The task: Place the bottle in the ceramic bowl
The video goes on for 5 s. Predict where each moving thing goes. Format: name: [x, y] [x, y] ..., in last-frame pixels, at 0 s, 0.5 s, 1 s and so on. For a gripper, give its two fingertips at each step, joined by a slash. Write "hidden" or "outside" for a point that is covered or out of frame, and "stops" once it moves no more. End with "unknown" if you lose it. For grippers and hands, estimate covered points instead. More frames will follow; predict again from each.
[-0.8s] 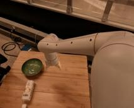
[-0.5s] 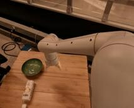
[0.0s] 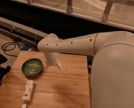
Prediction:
robot's right gripper: [47, 71]/[60, 69] [47, 71]/[60, 69] [47, 71]/[60, 69] [46, 70]/[59, 69] [32, 73]/[45, 71] [27, 75]/[41, 73] [28, 78]/[42, 76] [24, 85]/[38, 83] [21, 89]/[34, 87] [19, 91]/[32, 88] [24, 91]/[31, 89]

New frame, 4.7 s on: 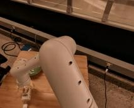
white bottle: [27, 94] [27, 93] [27, 93] [30, 87] [34, 75] [32, 67] [27, 66] [26, 66] [26, 66] [26, 66] [27, 66]
robot's right gripper: [20, 91]/[32, 88] [26, 90]/[29, 89] [28, 89]/[29, 89] [31, 83]/[32, 83] [36, 69]/[37, 69] [30, 63]/[32, 63] [26, 63]/[28, 63] [26, 63]/[27, 63] [26, 63]/[27, 63] [23, 64]/[30, 63] [19, 64]/[34, 62]

